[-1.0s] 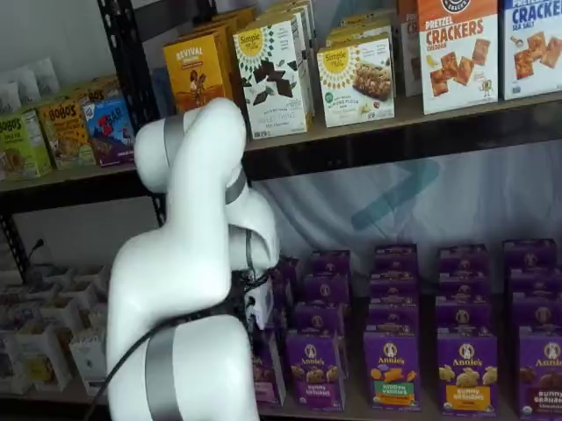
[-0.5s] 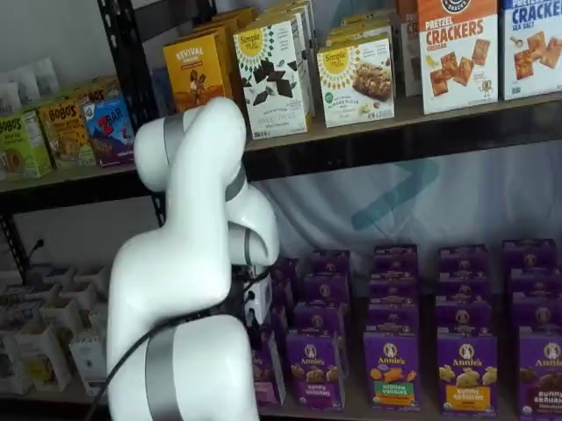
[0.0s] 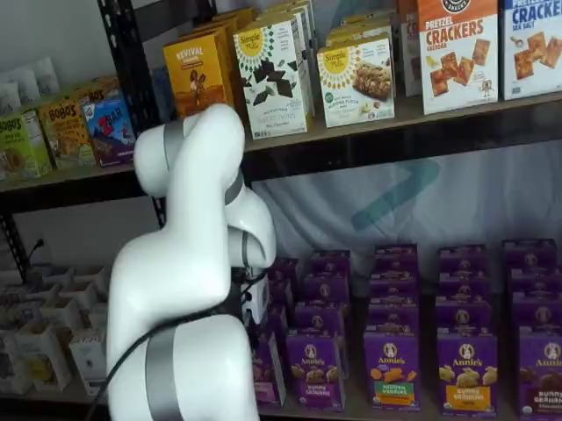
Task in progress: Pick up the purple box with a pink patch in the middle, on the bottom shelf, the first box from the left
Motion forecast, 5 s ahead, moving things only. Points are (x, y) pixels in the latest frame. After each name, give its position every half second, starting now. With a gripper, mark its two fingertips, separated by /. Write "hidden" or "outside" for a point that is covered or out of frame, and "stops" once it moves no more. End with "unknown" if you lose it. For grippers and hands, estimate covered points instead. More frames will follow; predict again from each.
gripper: (255, 345)/(264, 320) (255, 350)/(265, 325) (255, 359)/(264, 335) (255, 366)/(264, 342) (257, 365)/(263, 347) (257, 365)/(263, 347) (258, 364)/(263, 351) (259, 363)/(262, 353) (259, 360)/(262, 352) stops

